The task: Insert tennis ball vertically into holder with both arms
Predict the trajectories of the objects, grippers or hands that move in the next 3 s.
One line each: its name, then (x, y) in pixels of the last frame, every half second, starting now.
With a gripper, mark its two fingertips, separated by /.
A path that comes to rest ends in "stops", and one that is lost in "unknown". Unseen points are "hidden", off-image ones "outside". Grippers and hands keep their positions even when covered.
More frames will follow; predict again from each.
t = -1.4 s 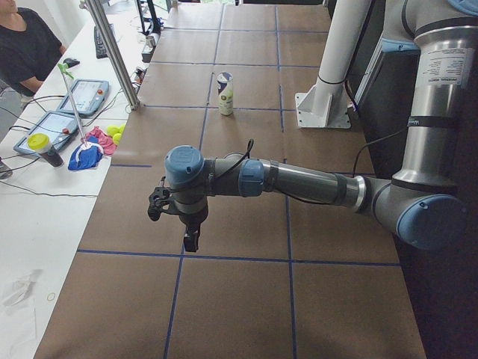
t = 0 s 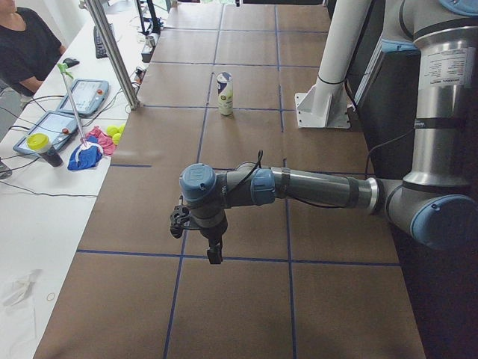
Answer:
robot's left gripper: (220, 260)/(222, 233) (220, 257)/(223, 231) (218, 256)/(222, 230) (221, 251)/(223, 224) (224, 250)/(226, 223) stops

